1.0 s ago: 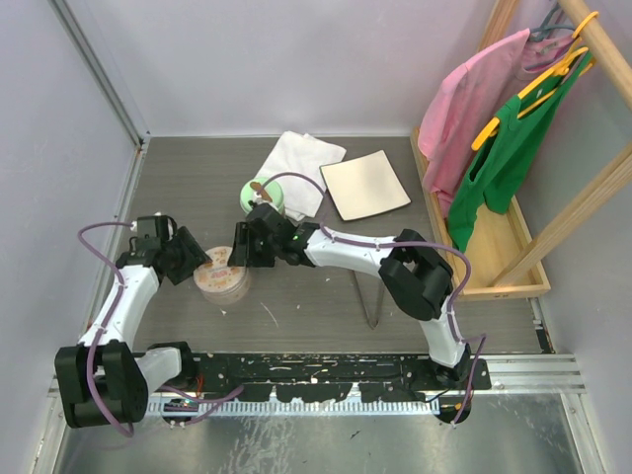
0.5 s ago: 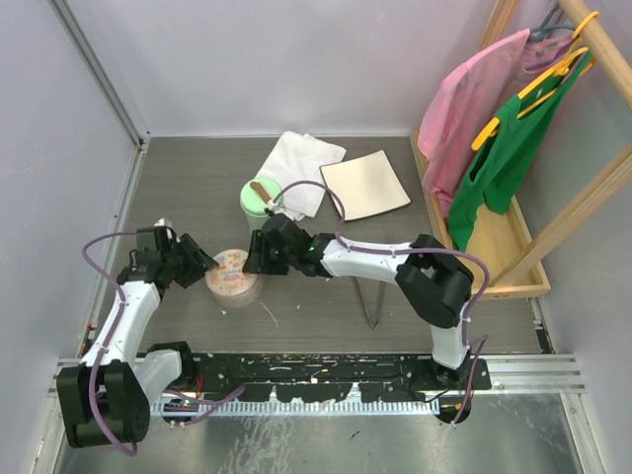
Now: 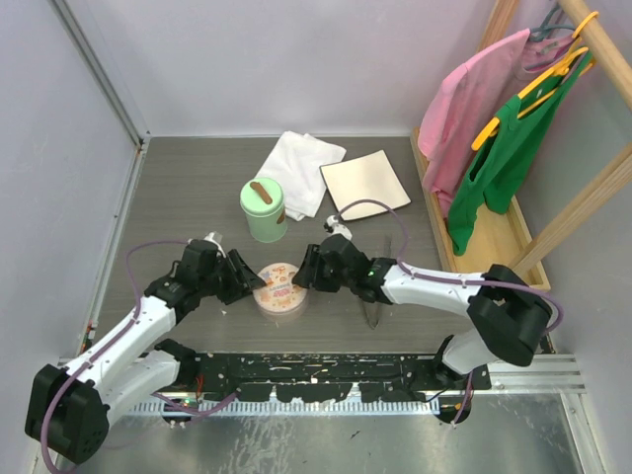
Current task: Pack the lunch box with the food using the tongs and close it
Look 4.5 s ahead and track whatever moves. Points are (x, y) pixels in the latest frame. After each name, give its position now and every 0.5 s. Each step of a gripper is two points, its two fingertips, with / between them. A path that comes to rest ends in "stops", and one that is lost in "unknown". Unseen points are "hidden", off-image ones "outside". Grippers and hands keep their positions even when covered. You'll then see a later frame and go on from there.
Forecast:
robot's left gripper: (251, 290)/(264, 282) (255, 298)/(267, 290) (258, 299)/(266, 294) (246, 286)/(265, 277) (258, 285)/(270, 279) (257, 283)/(271, 277) (265, 282)/(276, 276) (253, 291)/(271, 283) (231, 276)/(257, 267) (141, 242)/(176, 221)
robot's right gripper: (294, 281)/(309, 283) (296, 293)/(312, 296) (297, 297)/(311, 301) (301, 273)/(319, 277) (297, 274)/(308, 277) (298, 275)/(313, 277) (302, 270)/(316, 272) (312, 289)/(323, 291) (322, 260)/(343, 260) (402, 202)/(441, 208)

